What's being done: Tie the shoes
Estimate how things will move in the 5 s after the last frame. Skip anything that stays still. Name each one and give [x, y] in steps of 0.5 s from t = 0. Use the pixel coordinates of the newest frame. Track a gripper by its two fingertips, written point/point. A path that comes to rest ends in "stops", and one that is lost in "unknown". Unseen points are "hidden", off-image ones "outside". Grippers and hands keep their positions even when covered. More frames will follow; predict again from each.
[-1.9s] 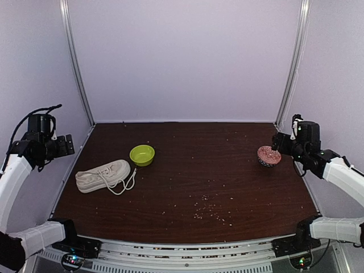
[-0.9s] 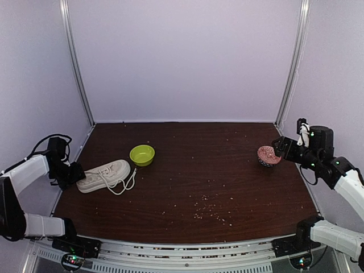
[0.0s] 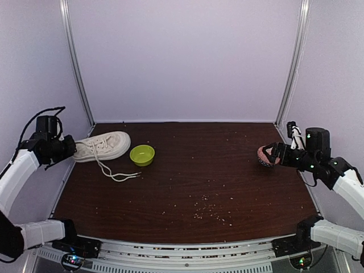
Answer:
white lace-up sneaker: [102, 147] [142, 142] [169, 136] [177, 134] [182, 136] [177, 150] [185, 181] [189, 193] [190, 194] [190, 196] [191, 198]
robot's left gripper: [73, 149]/[74, 148] [110, 127]/[110, 127] [135, 131]/[136, 131] [142, 135]/[142, 135] [147, 138]/[147, 138] [138, 147]/[139, 146] [156, 180]/[163, 176] [159, 180]/[179, 175] [173, 190]/[189, 190] [175, 196]/[191, 198] [164, 193]/[180, 195]
robot's right gripper: [263, 149]/[279, 153] [218, 166]/[231, 160] [181, 183]/[199, 172] [158, 179]/[178, 167] [155, 164]/[164, 159] [194, 161]/[194, 161] [207, 169]/[207, 169] [212, 178]/[212, 178] [212, 181]/[212, 181] [207, 178]/[207, 178] [201, 179]/[201, 179]

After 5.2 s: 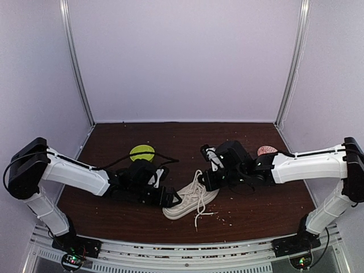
white lace-up sneaker: [191, 199] [199, 204] [201, 205] [201, 205] [198, 206] [201, 205] stops
robot's left gripper: [166, 201]/[181, 201] [173, 209]/[188, 209] [179, 188]/[195, 193] [178, 194]/[193, 199] [172, 206]/[185, 208] [181, 213]/[193, 215] [178, 179]/[194, 184] [188, 174]/[202, 177] [208, 165]/[217, 169] [211, 170]/[217, 173] [215, 174]/[215, 174]
robot's right gripper: [200, 180]/[200, 180] [199, 180]/[199, 180] [222, 165]/[231, 164] [217, 206]/[229, 203] [201, 218]/[215, 213] [213, 210]/[213, 210] [232, 175]/[232, 175] [217, 162]/[217, 162] [222, 161]/[222, 161] stops

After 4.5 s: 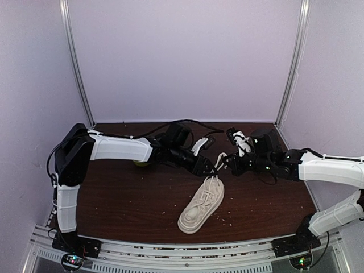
robot's left gripper: [211, 171]/[217, 173] [215, 174]/[215, 174] [207, 175]/[213, 179] [205, 173]/[211, 176] [208, 168]/[216, 173] [210, 178]/[216, 182] [212, 180]/[215, 181] [213, 181]/[213, 181] [212, 178]/[212, 178] [209, 178]/[209, 178] [208, 179]/[208, 179]
robot's right gripper: [223, 160]/[223, 160] [223, 159]/[223, 159] [225, 158]/[225, 158] [226, 159]/[226, 159] [226, 159]/[226, 159] [226, 158]/[226, 158] [226, 158]/[226, 158] [228, 160]/[237, 158] [232, 180]/[240, 179] [229, 186]/[237, 184] [226, 186]/[231, 185]

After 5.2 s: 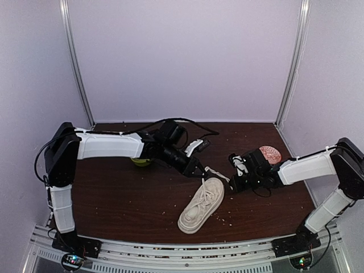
robot's left gripper: [206, 176]/[206, 176] [198, 179]/[198, 179] [199, 179]/[199, 179] [199, 180]/[199, 180] [200, 179]/[200, 179] [199, 179]/[199, 179] [199, 178]/[200, 178] [201, 177]/[201, 177] [204, 175]/[204, 175] stops
robot's right gripper: [230, 183]/[230, 183] [242, 163]/[242, 163] [236, 194]/[247, 191] [225, 183]/[234, 182] [220, 179]/[221, 179] [229, 169]/[229, 169] [233, 178]/[233, 178] [227, 201]/[227, 201] [208, 194]/[208, 194] [203, 196]/[203, 196] [207, 192]/[207, 192]

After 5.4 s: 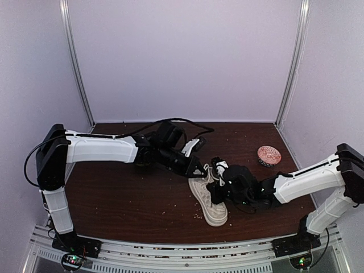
white lace-up sneaker: [209, 198] [201, 189] [201, 189] [202, 189] [203, 189] [206, 189] [209, 189] stops
robot's left gripper: [206, 176]/[206, 176] [206, 175]/[207, 175] [200, 173]/[208, 174] [188, 170]/[199, 173] [185, 172]/[193, 172] [173, 187]/[184, 185] [187, 177]/[195, 176] [187, 165]/[196, 165] [205, 174]/[210, 175] [209, 175]/[214, 175] [208, 179]/[212, 180]
robot's right gripper: [208, 187]/[208, 187] [200, 179]/[200, 179] [196, 178]/[196, 178] [198, 176]/[198, 176] [204, 173]/[204, 173] [214, 181]/[214, 181] [216, 190]/[216, 190] [227, 182]/[227, 182] [231, 180]/[231, 180] stops

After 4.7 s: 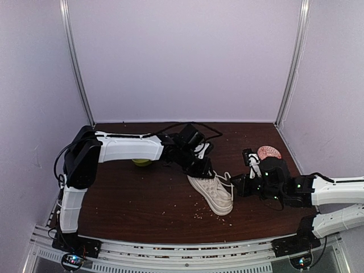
white lace-up sneaker: [210, 189] [210, 189] [210, 190] [209, 190] [208, 190] [206, 190] [204, 189] stops
robot's left gripper: [209, 177]/[214, 177] [207, 179]/[212, 180] [209, 180]/[211, 180] [206, 174]/[207, 174] [204, 176]/[204, 176] [204, 176]/[204, 176] [204, 176]/[205, 176] [191, 171]/[201, 173] [181, 173]/[186, 173] [188, 177]/[193, 177] [193, 176]/[198, 176]
robot's right gripper: [231, 180]/[231, 180] [231, 180]/[231, 180] [229, 181]/[229, 181] [218, 160]/[218, 160] [206, 182]/[206, 182] [205, 175]/[205, 175] [196, 176]/[196, 176] [192, 176]/[192, 176] [193, 179]/[193, 179] [193, 180]/[193, 180] [195, 182]/[195, 182]

